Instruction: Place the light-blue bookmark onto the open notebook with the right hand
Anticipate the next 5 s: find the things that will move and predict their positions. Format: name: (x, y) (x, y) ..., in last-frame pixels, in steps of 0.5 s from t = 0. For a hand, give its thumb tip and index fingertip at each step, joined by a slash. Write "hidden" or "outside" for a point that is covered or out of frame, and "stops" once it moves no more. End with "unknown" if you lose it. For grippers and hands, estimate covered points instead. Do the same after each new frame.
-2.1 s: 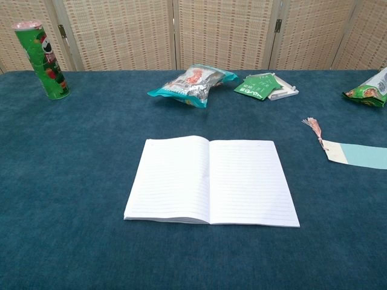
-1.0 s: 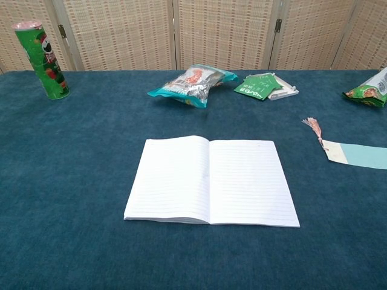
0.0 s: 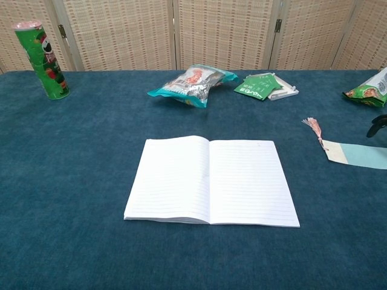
light-blue bookmark with pink tassel: (370, 156) (370, 156) (370, 156) (370, 156) (372, 154) (371, 143) (350, 136) (329, 141) (339, 168) (327, 169) (293, 170)
right robot hand: (386, 163)/(368, 136) (385, 169)/(364, 141) (383, 171)/(362, 145) (382, 170)/(363, 145) (383, 169)/(365, 144) (383, 160)/(364, 134) (366, 149)/(336, 124) (350, 150)/(306, 127) (366, 170)/(313, 155) (353, 166)/(299, 159) (316, 165)/(270, 164)

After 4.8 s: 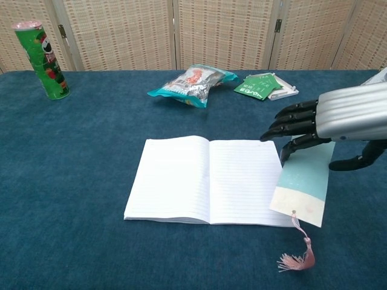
light-blue bookmark with pink tassel: (306, 169) (275, 172) (249, 184) (242, 182) (235, 182) (227, 183) stops
right robot hand: (330, 166)/(282, 163) (294, 164)/(252, 165) (267, 174)/(227, 176) (260, 171)/(221, 174) (253, 171)/(215, 175) (248, 170)/(197, 169) (255, 152)/(201, 140) (287, 116)/(235, 110) (302, 119)/(260, 127) (294, 131)/(259, 143) (281, 138)/(250, 150)

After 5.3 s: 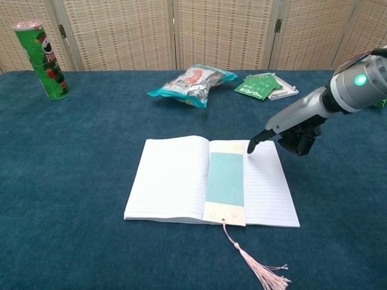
right robot hand: (279, 141)/(249, 152) (275, 143)/(245, 154) (270, 143)/(241, 154) (275, 139)/(243, 150) (281, 140)/(245, 152) (278, 170)/(237, 184) (283, 202)/(240, 219) (278, 213)/(237, 232) (270, 208)/(232, 227) (276, 193)/(229, 210) (307, 135)/(258, 139)

